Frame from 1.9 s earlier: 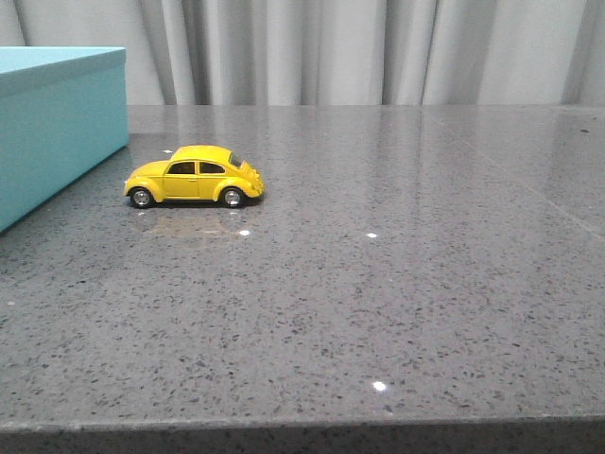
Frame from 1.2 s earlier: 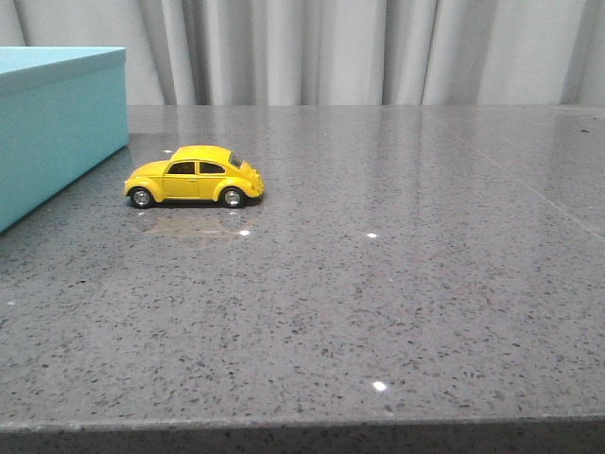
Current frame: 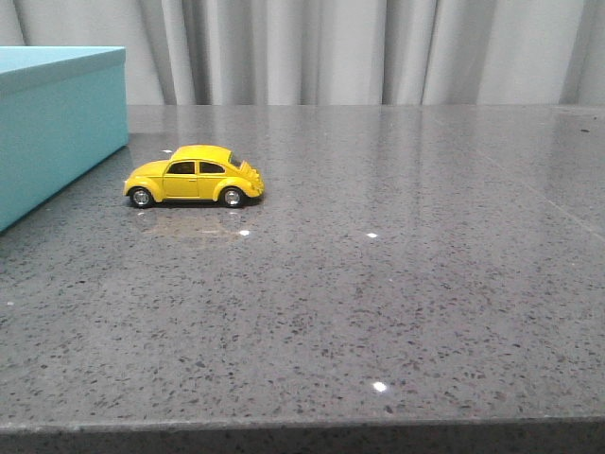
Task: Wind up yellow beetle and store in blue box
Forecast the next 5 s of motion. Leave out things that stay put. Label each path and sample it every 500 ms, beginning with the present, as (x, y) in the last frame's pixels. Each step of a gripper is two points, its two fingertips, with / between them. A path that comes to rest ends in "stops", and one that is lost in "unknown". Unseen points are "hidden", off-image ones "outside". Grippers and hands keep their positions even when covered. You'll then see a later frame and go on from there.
robot's right gripper: outside outside outside outside outside outside outside (129, 52)/(186, 56) (122, 91)/(176, 91) (133, 123)/(186, 119) (131, 137)/(184, 134)

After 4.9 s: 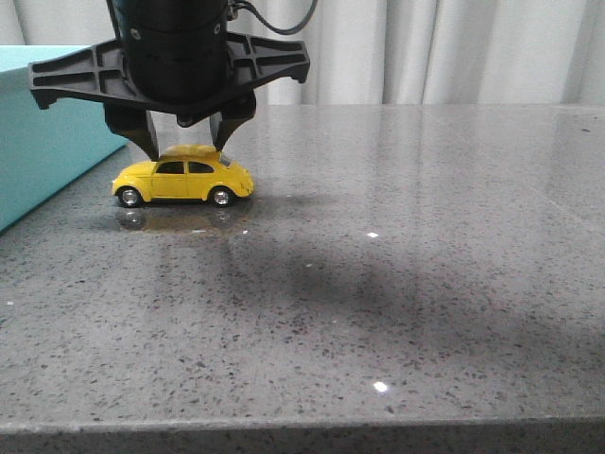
yellow toy beetle car: (183, 176) (201, 177) (235, 177) (334, 176) (427, 175) (341, 175) (211, 174) (108, 174) stops
robot's right gripper: (131, 137)/(184, 134) (141, 141)/(193, 138) (181, 142)/(232, 140) (279, 145)/(327, 143) (388, 137)/(435, 137) (419, 47)/(471, 51) outside outside outside outside outside

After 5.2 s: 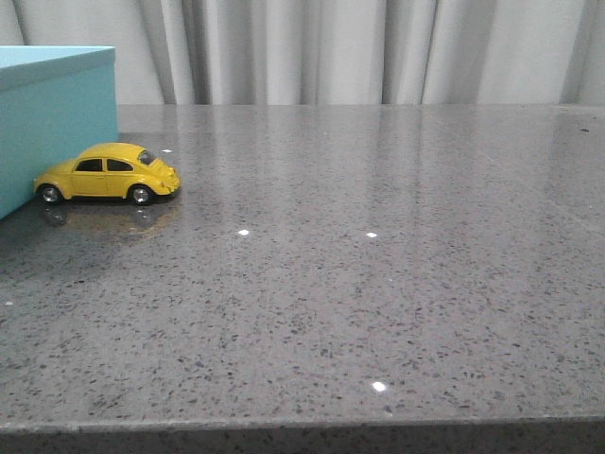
yellow toy beetle car: (108, 174) (108, 174) (108, 174) (108, 174) (124, 142) (185, 13) hidden hidden hidden hidden hidden
robot's left gripper: outside (126, 102)/(118, 128) (128, 118)/(118, 148) (133, 158)/(123, 189) (141, 159)/(135, 179) outside outside outside outside outside outside

